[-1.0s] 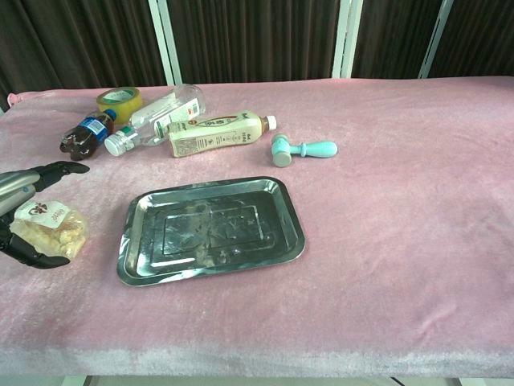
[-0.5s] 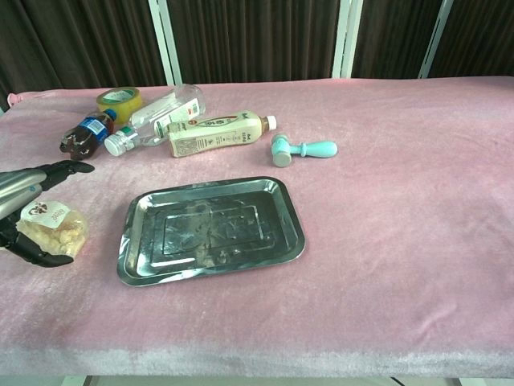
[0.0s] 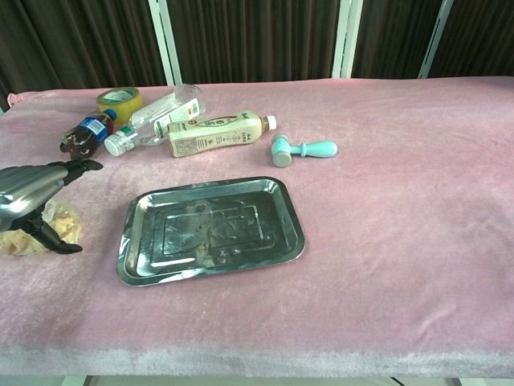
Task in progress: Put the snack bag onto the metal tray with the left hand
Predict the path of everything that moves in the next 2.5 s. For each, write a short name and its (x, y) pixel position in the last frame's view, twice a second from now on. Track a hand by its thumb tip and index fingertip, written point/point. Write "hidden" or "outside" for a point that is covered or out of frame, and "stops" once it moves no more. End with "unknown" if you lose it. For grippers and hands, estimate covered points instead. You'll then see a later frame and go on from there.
clear bag of yellow snacks: (39, 228) (29, 241) (67, 204) (161, 184) (213, 191) (219, 192)
black and silver robot hand: (80, 249)/(101, 166) (68, 211)/(78, 207) (98, 149)/(111, 165) (171, 135)/(184, 103) (138, 168)/(151, 90) outside

